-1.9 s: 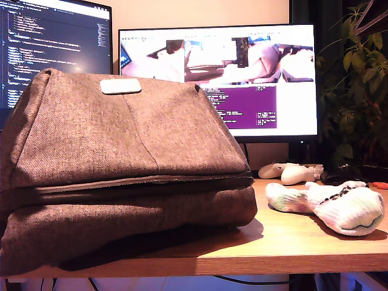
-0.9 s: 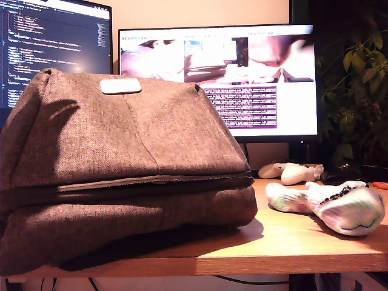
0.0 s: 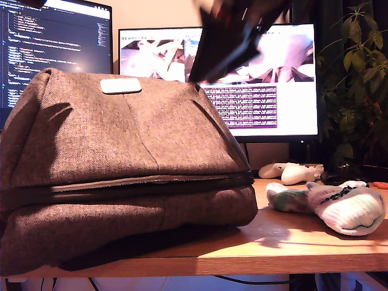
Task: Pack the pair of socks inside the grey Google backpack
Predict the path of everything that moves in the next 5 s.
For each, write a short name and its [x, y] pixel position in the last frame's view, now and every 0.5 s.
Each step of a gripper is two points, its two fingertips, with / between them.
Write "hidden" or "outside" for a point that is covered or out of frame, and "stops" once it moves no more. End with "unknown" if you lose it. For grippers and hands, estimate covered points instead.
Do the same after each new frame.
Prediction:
grey backpack: [121, 167] [121, 167] [118, 166] [115, 164] [114, 159] [113, 153] [113, 149] stops
left gripper: [38, 8]/[44, 4] [38, 8]/[44, 4] [38, 8]/[44, 4] [38, 8]/[44, 4] outside outside outside outside [56, 21]/[61, 15] outside [60, 68]/[64, 62]
right gripper: [189, 82]/[196, 83] [180, 94]/[186, 96] [180, 92]/[187, 94] [180, 87]/[187, 88] [178, 70]/[184, 72] [176, 54]/[182, 55] [175, 41]/[180, 42] stops

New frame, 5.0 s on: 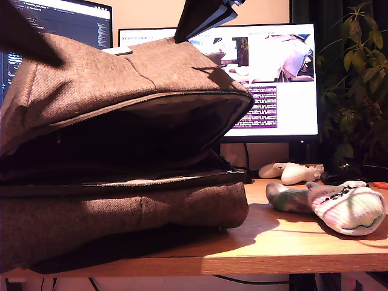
grey backpack: [113, 149] [113, 149] [113, 149] [114, 146] [116, 143] [116, 140] [117, 138] [124, 128] [129, 122] stops
pair of pastel socks: [332, 206] [332, 206] [332, 206] [332, 206] [332, 206] [332, 206] [332, 206] [332, 206] [332, 206] [331, 205] [327, 198]
left gripper: [60, 68]/[64, 62] [129, 122]/[117, 84] [139, 129]/[141, 100] [131, 104]/[131, 80] [123, 79]/[121, 60] [118, 62]/[116, 47] [118, 58]/[116, 45] outside outside outside outside
right gripper: [175, 41]/[180, 42] [175, 42]/[181, 42] [175, 41]/[180, 42] [173, 35]/[183, 38] [171, 29]/[187, 34] [170, 25]/[189, 32] outside outside [316, 176]/[374, 171] [315, 210]/[360, 205] [319, 202]/[332, 199]

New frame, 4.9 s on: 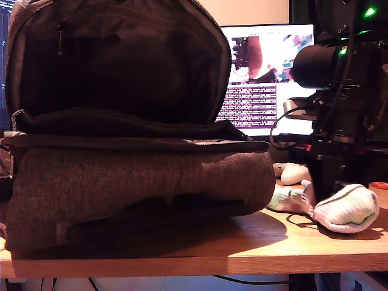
grey backpack: [129, 122] [129, 122] [134, 118] [139, 114] [140, 114] [132, 116] [123, 119] [113, 122] [112, 124] [114, 123] [118, 117]
pair of pastel socks: [328, 204] [322, 150] [311, 101] [301, 51] [239, 60] [153, 79] [103, 93] [91, 104] [99, 112] [116, 111] [125, 95]
right gripper: [319, 208]/[332, 205] [317, 150]/[328, 149] [315, 103]/[325, 103] [313, 55]/[322, 57] [257, 55]/[266, 57] [174, 82]/[182, 82] [125, 102]/[133, 101] [110, 115]/[118, 113] [114, 120]/[122, 117] [127, 120]/[137, 117] [151, 92]/[161, 89]

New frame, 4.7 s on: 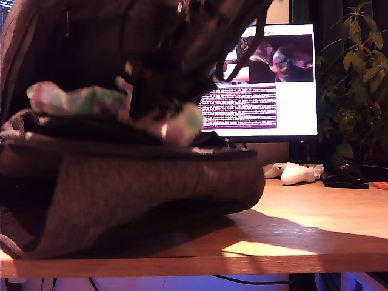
grey backpack: [115, 122] [120, 115] [124, 107] [123, 99] [122, 96] [123, 96] [123, 97] [124, 98] [125, 102] [129, 115] [126, 126]
pair of pastel socks: [121, 110] [126, 89] [131, 67] [129, 48] [128, 41] [126, 42] [121, 43] [116, 45] [112, 51] [112, 74] [110, 107]
right gripper: [132, 121]/[142, 117] [160, 79]/[170, 77] [188, 38]/[198, 36] outside [196, 25]/[203, 26] [212, 57]/[219, 60] [236, 48]/[242, 50] [259, 38]/[264, 40] [282, 34]/[286, 38] [302, 58]/[305, 63] [306, 59]/[309, 64]

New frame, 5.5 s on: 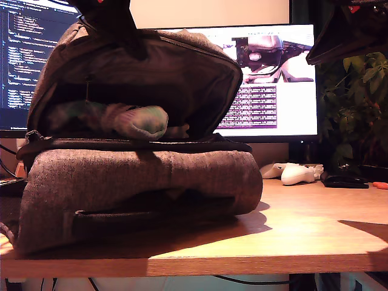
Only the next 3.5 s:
grey backpack: [137, 138] [133, 144] [129, 149] [129, 156] [130, 162] stops
pair of pastel socks: [115, 121] [112, 130] [109, 139] hidden hidden hidden hidden hidden
left gripper: [143, 59]/[141, 47] [133, 71]/[131, 59] [123, 83]/[122, 72] [126, 59]/[127, 51] [129, 35]/[131, 30] [104, 21]/[107, 17] outside outside
right gripper: [306, 59]/[309, 64] [306, 59]/[309, 64] [306, 59]/[309, 64] [310, 62]/[313, 67] [313, 65]/[316, 70] [342, 64]/[346, 69] [353, 52]/[356, 56] outside

